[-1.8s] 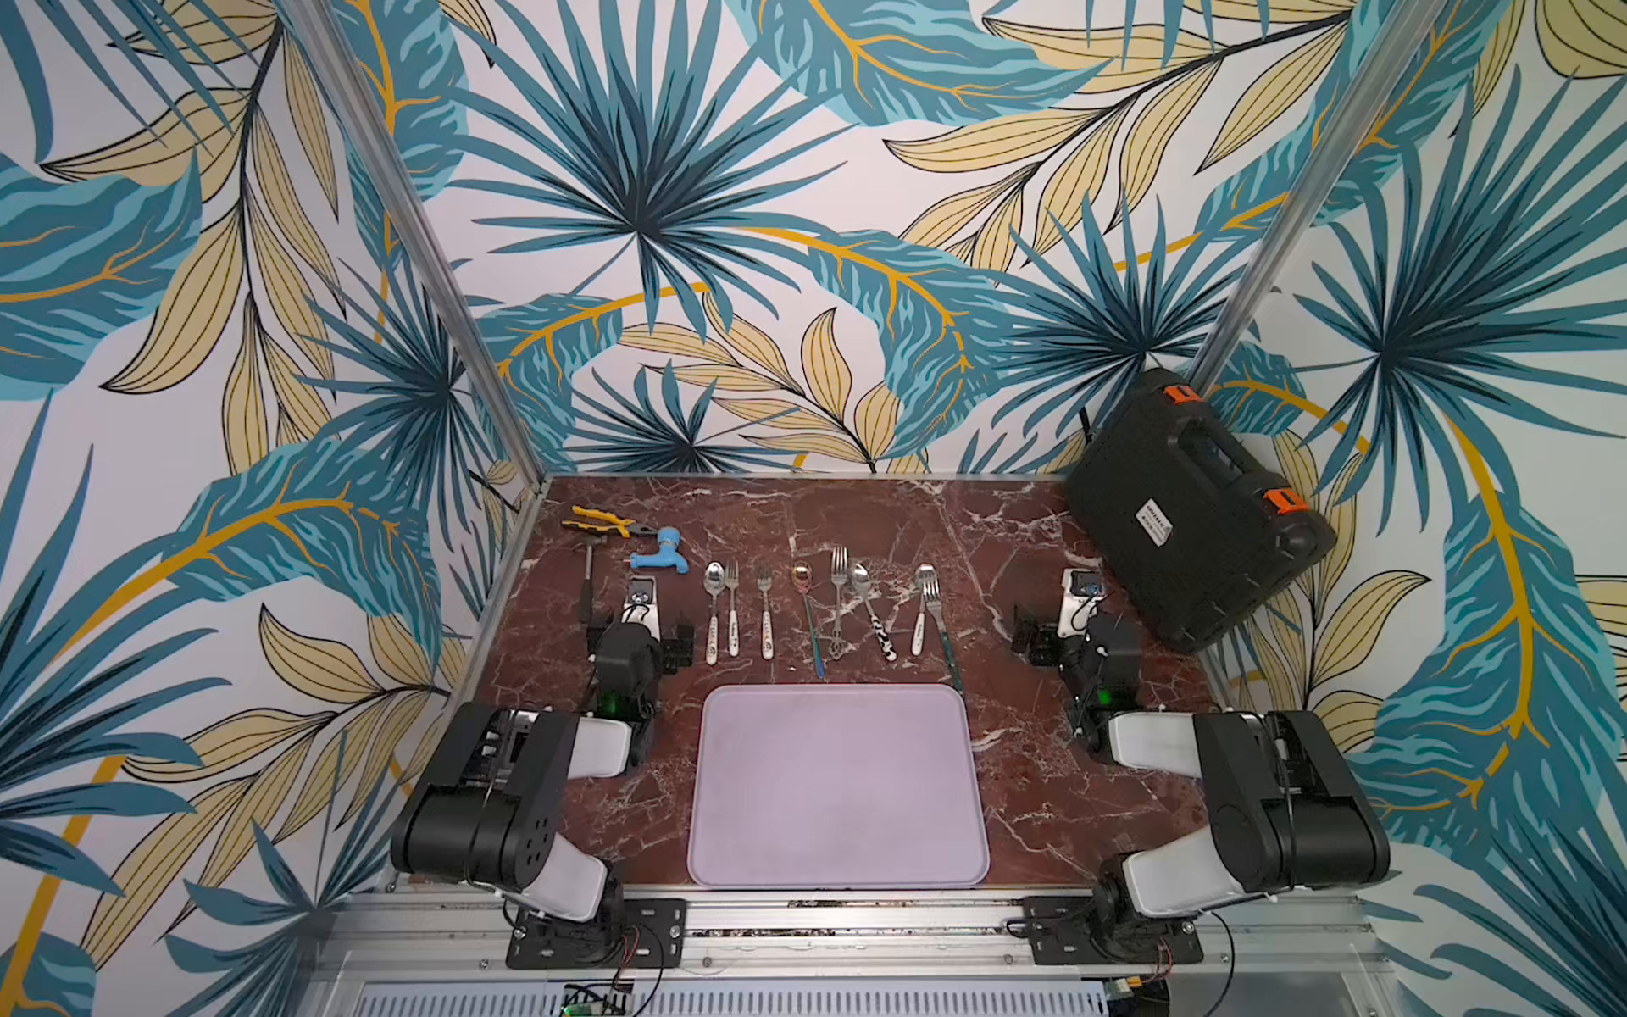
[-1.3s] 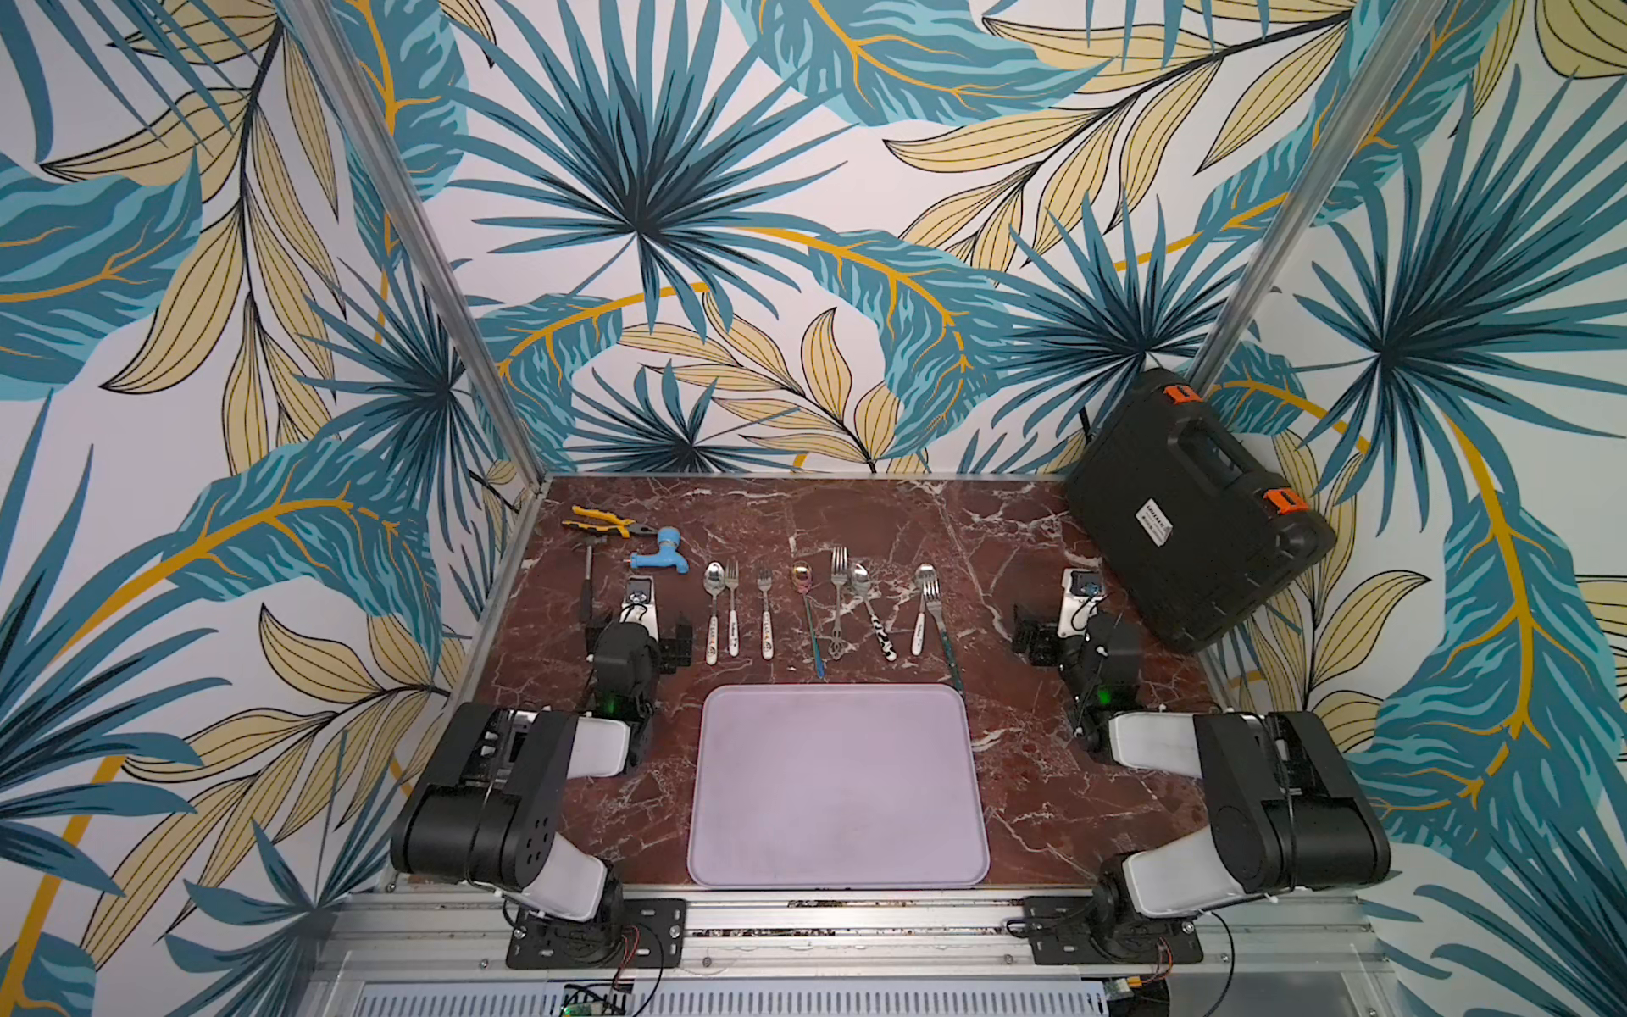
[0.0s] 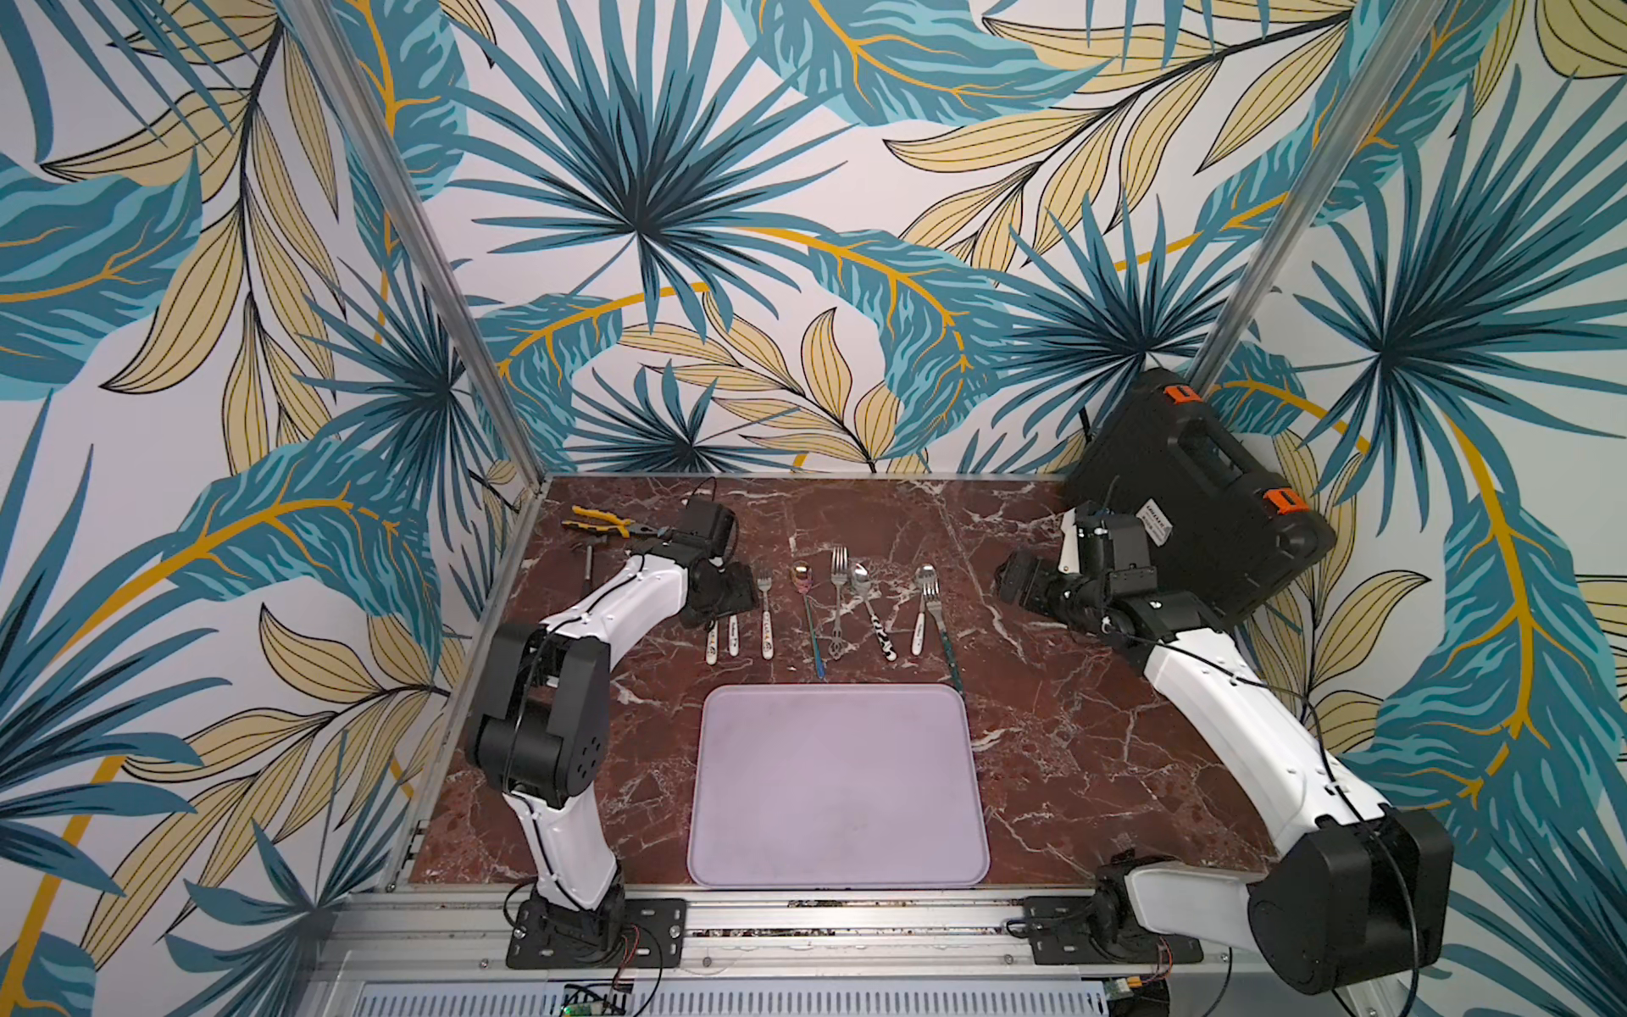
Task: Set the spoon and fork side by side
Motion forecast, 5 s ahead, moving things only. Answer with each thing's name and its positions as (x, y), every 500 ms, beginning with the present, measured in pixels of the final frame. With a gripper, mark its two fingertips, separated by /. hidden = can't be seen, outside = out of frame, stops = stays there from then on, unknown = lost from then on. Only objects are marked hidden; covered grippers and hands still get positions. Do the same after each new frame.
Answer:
white-handled fork with dark pattern: (732, 613) (732, 613) (732, 613) (735, 611) (739, 609) (744, 650) (741, 709) (733, 751) (730, 768) stops
robot's left gripper: (713, 612)/(753, 599) (724, 624)/(751, 619) (730, 625)/(740, 624) (735, 626)/(742, 626) (745, 600)/(752, 600) (744, 668)/(752, 668) (734, 745)/(742, 745) (732, 775)/(739, 775) (728, 792)/(735, 792) (710, 791)/(740, 791) (722, 711)/(758, 713)
robot's right gripper: (997, 572)/(1057, 594) (1006, 591)/(1068, 611) (1009, 595)/(1071, 616) (1010, 596)/(1073, 617) (1010, 600)/(1073, 621) stops

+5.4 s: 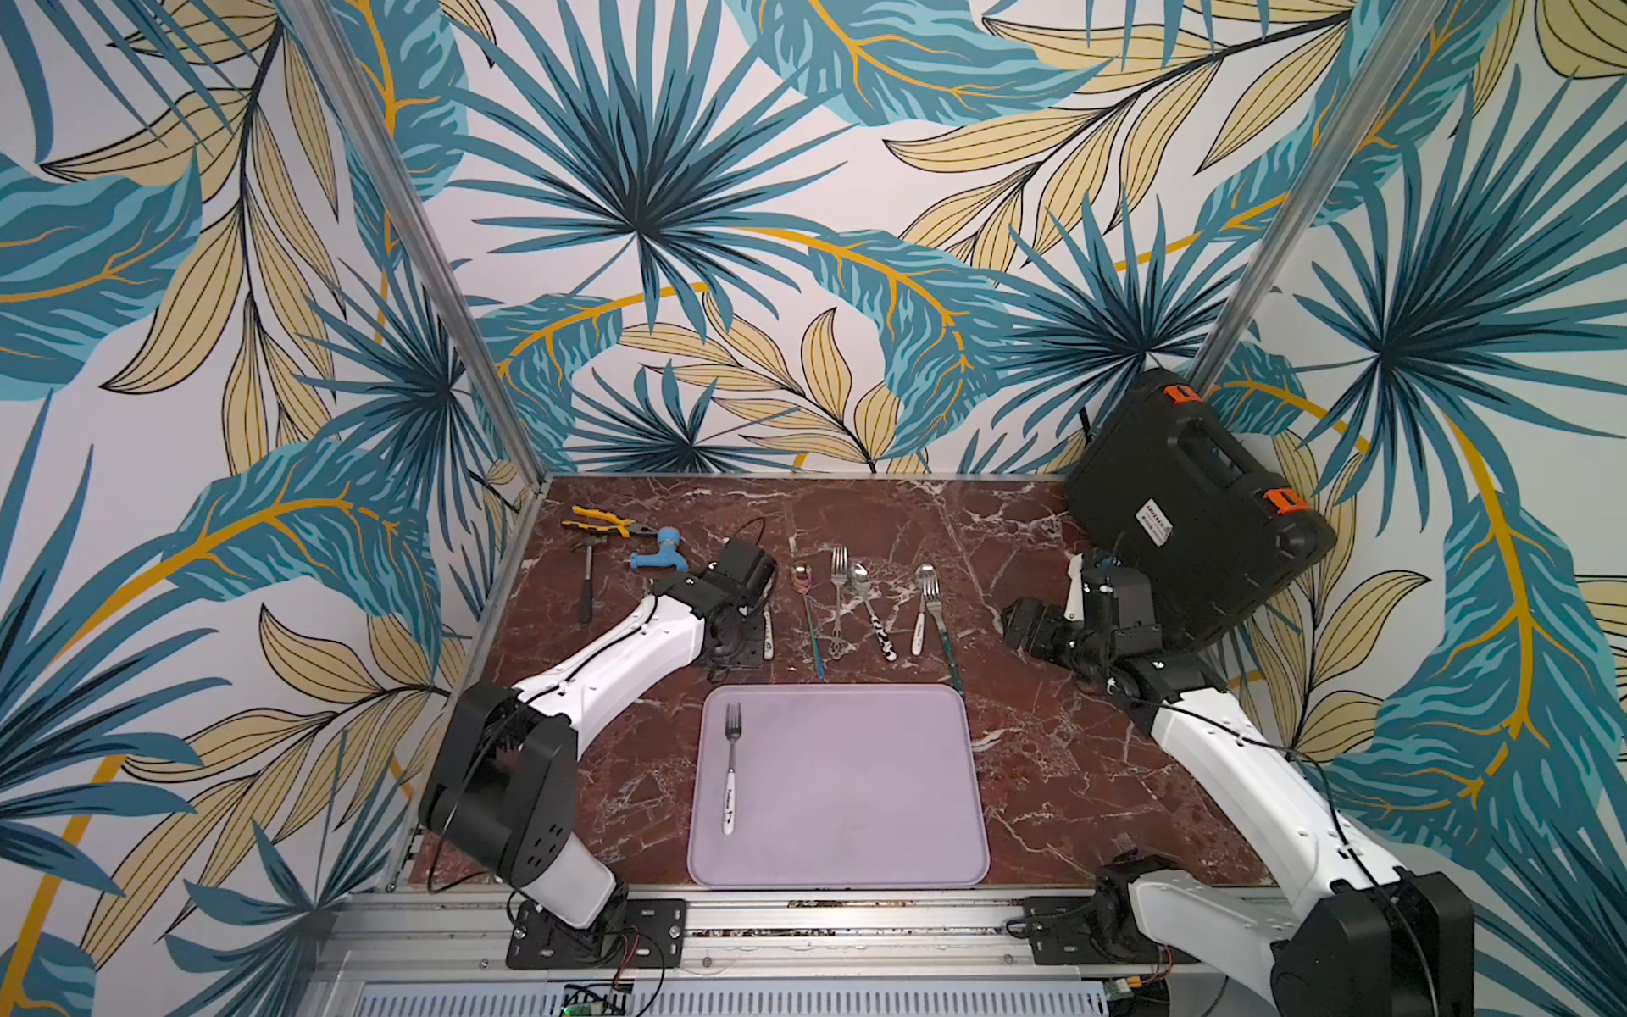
spoon with patterned white handle: (714, 613) (715, 613) (717, 613) (719, 610) (719, 605) (734, 648) (749, 708) (758, 758) stops
robot's left gripper: (716, 652)/(751, 653) (703, 644)/(733, 643) (711, 635)/(732, 635) (720, 632)/(727, 632) (720, 625)/(728, 625) (736, 664)/(745, 664) (749, 733)/(757, 734) (757, 788)/(766, 789) (755, 790)/(764, 790) (749, 789)/(758, 789) (736, 786)/(762, 787)

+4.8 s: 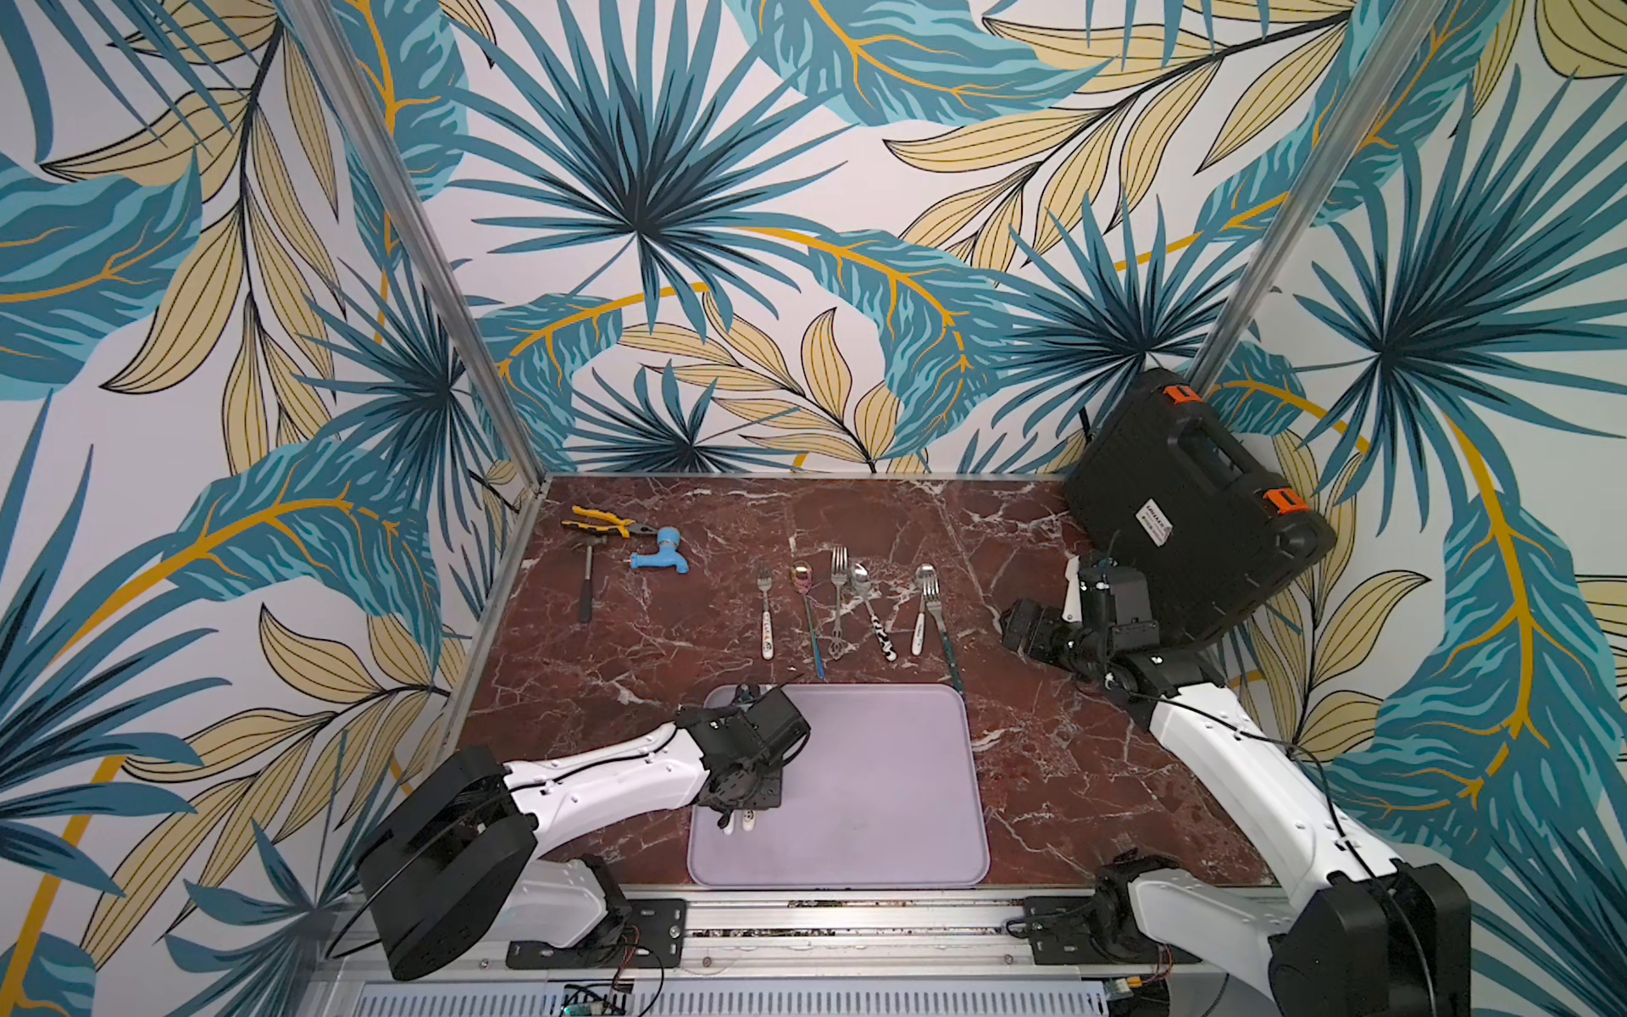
fork with patterned white handle: (765, 613) (765, 613) (765, 613) (765, 613) (771, 611) (773, 614) (780, 623) (792, 662) (800, 723) (795, 752) (791, 760)
robot's left gripper: (745, 789)/(761, 789) (745, 740)/(778, 741) (741, 695)/(774, 695) (764, 638)/(791, 639) (765, 631)/(785, 631) (768, 628)/(776, 628) (773, 608)/(782, 608) (788, 691)/(797, 692) (798, 752)/(808, 754) (792, 785)/(801, 786) (788, 790)/(797, 790)

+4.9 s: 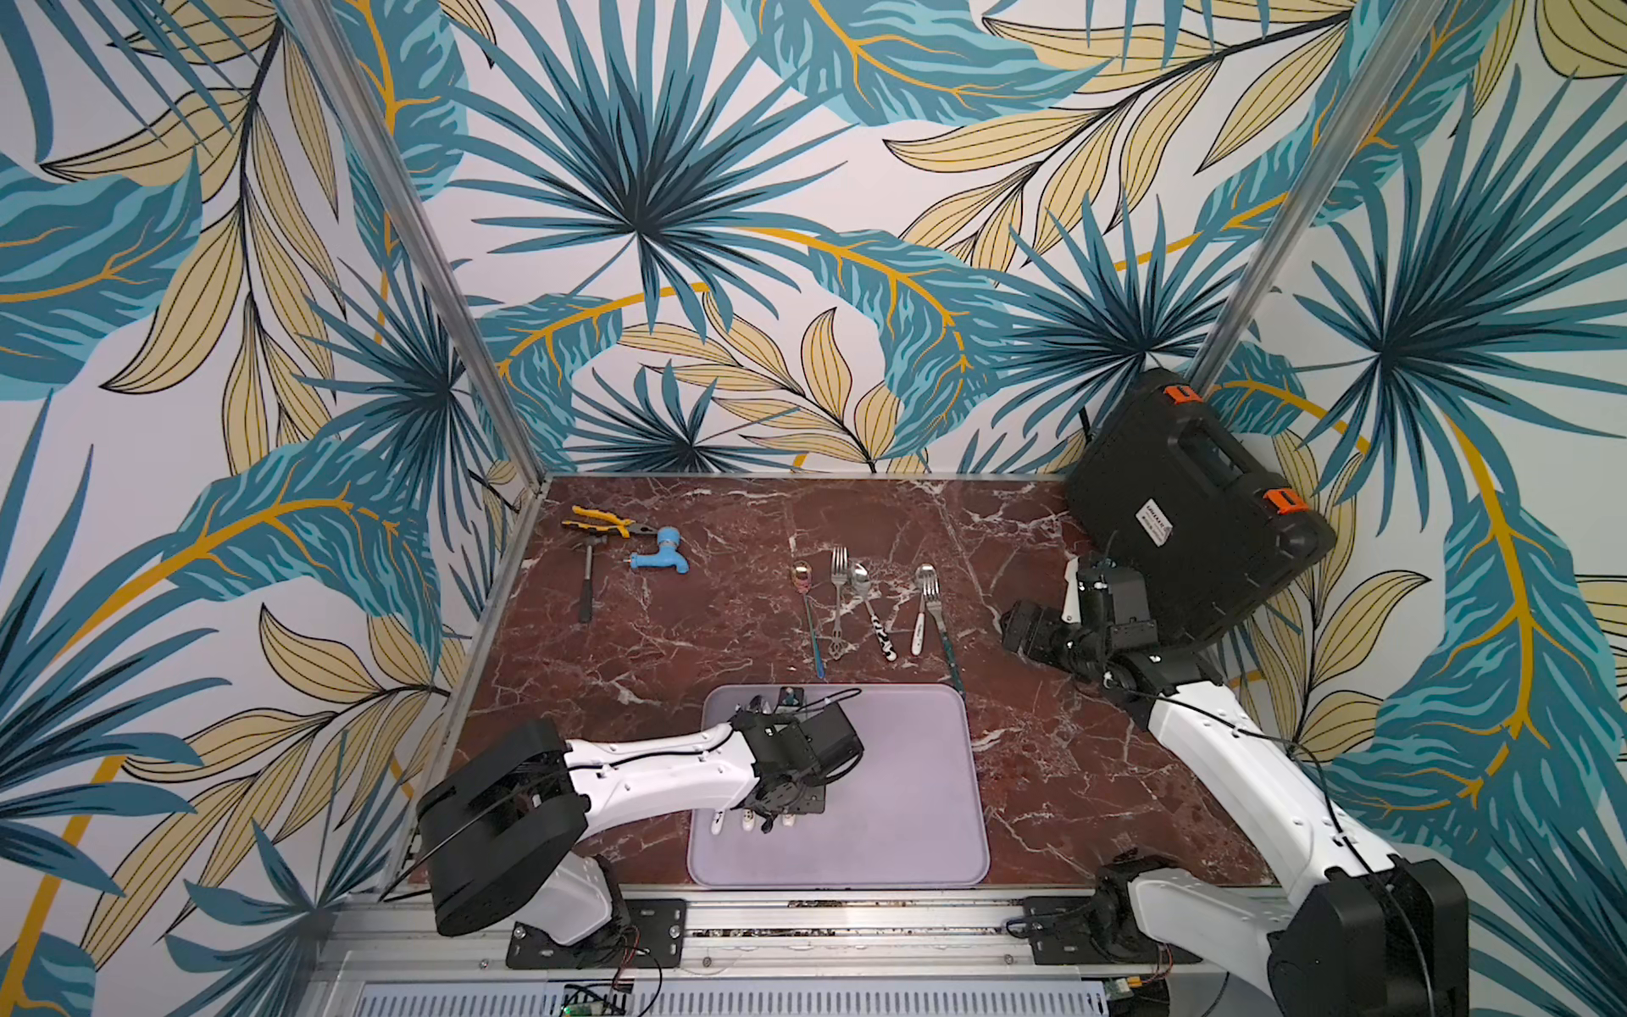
robot's left gripper: (788, 790)/(797, 791) (785, 791)/(795, 791) (778, 790)/(801, 791) (768, 761)/(805, 762) (758, 686)/(797, 685) (793, 639)/(824, 640) (801, 625)/(827, 625) (802, 623)/(816, 623) (806, 619)/(808, 619) (807, 618)/(809, 618) (812, 580)/(814, 581)

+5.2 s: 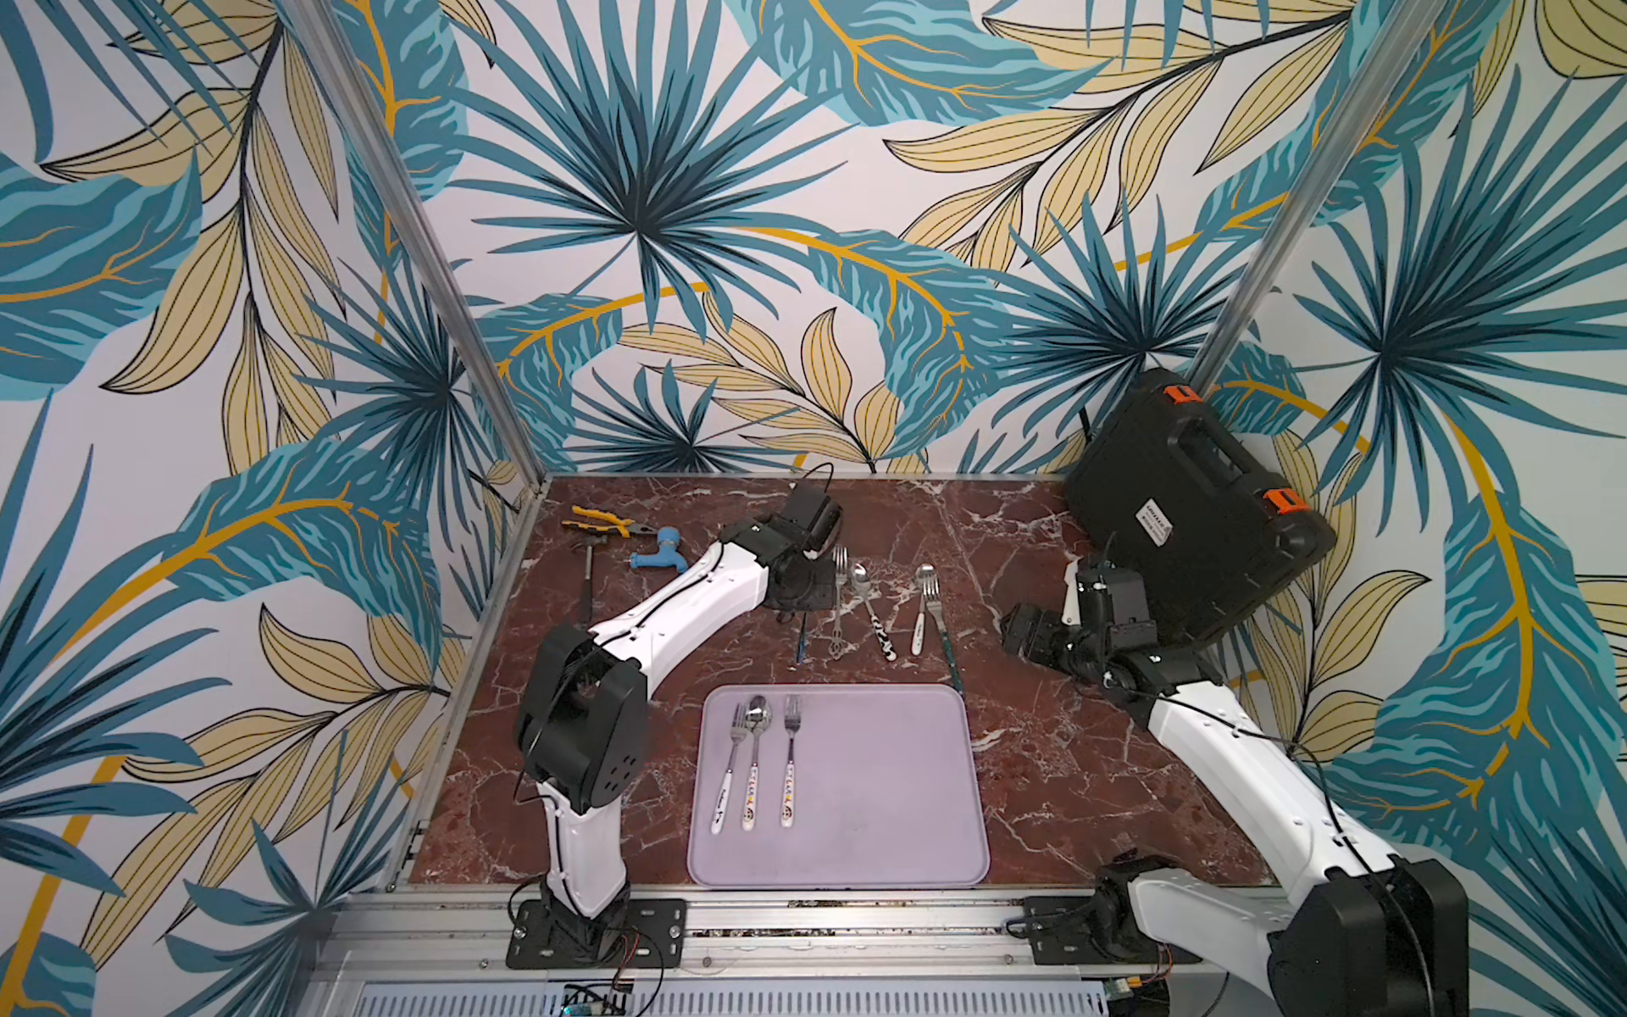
iridescent spoon with blue handle: (808, 605) (816, 694) (830, 745) (823, 760) (818, 758) stops
robot's left gripper: (811, 597)/(813, 597) (816, 690)/(819, 691) (832, 745)/(835, 746) (825, 760)/(827, 760) (816, 758)/(818, 758) (809, 759)/(812, 759) (805, 759)/(815, 759) (803, 744)/(817, 745) (828, 631)/(843, 631) (843, 619)/(859, 619) (842, 615)/(862, 615)

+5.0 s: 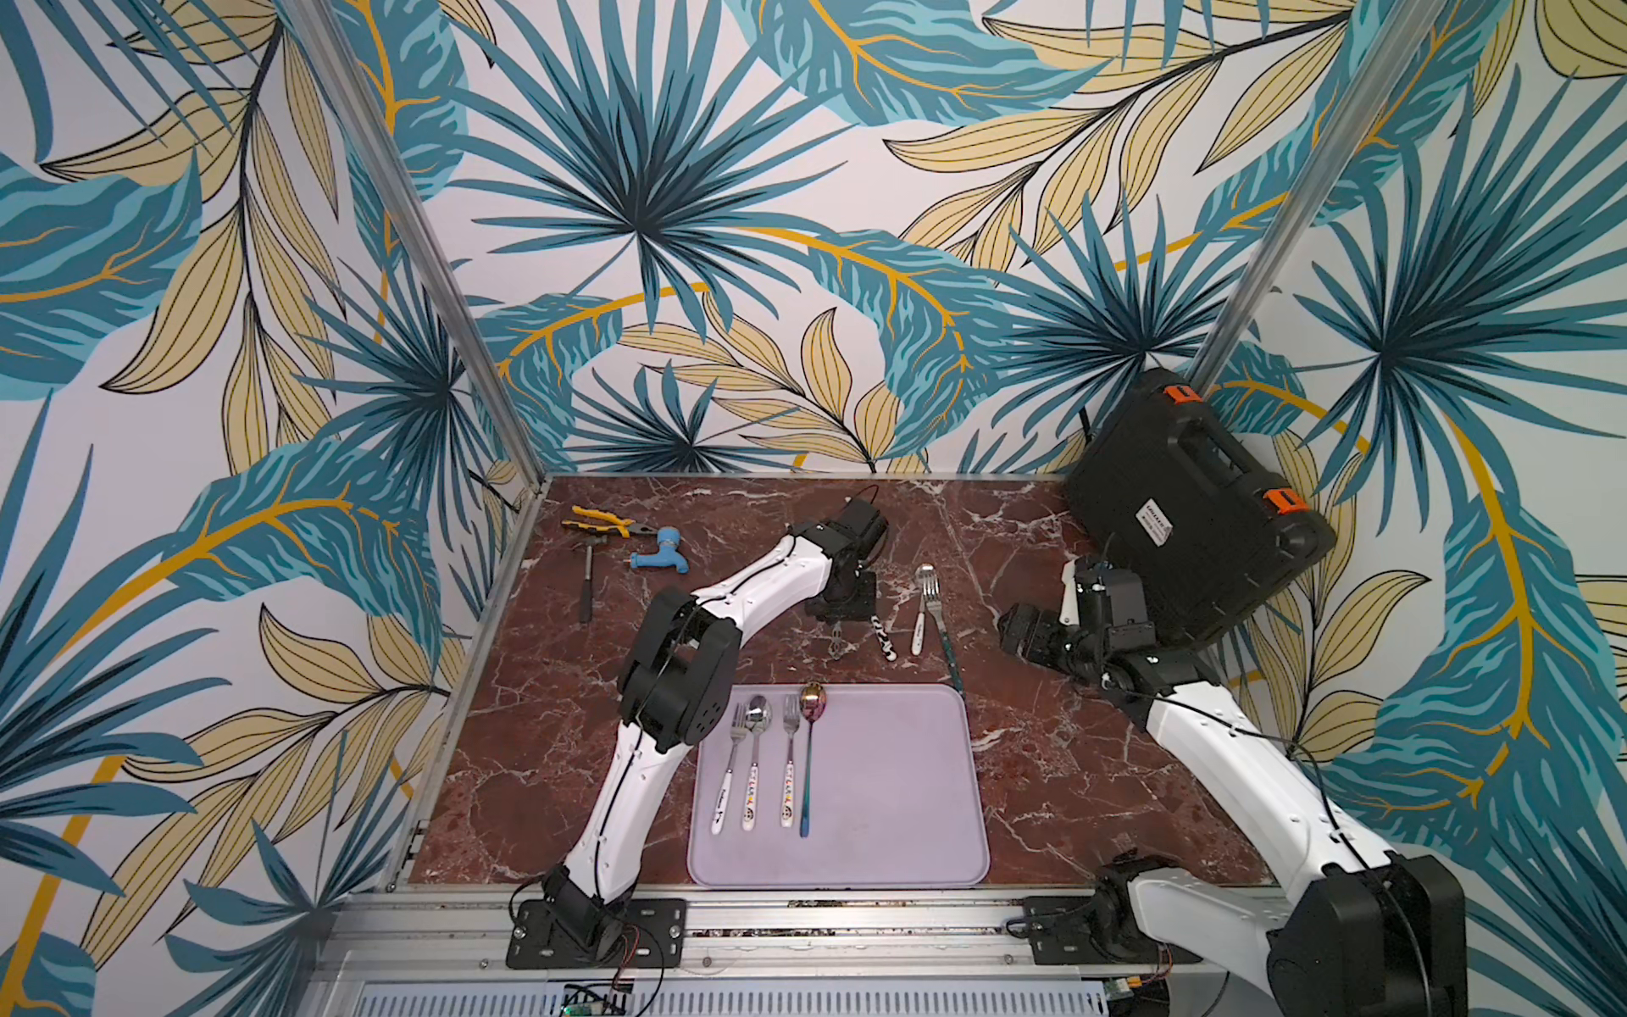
ornate silver fork: (839, 603) (839, 603) (833, 602) (828, 597) (824, 615) (832, 690) (847, 756) stops
robot's left gripper: (840, 614)/(861, 614) (834, 603)/(855, 603) (838, 604)/(840, 604) (830, 586)/(832, 586) (828, 608)/(830, 608) (833, 684)/(835, 684) (856, 754)/(858, 755) (852, 767)/(854, 767) (855, 760)/(857, 760) (851, 760)/(856, 760) (840, 758)/(860, 759)

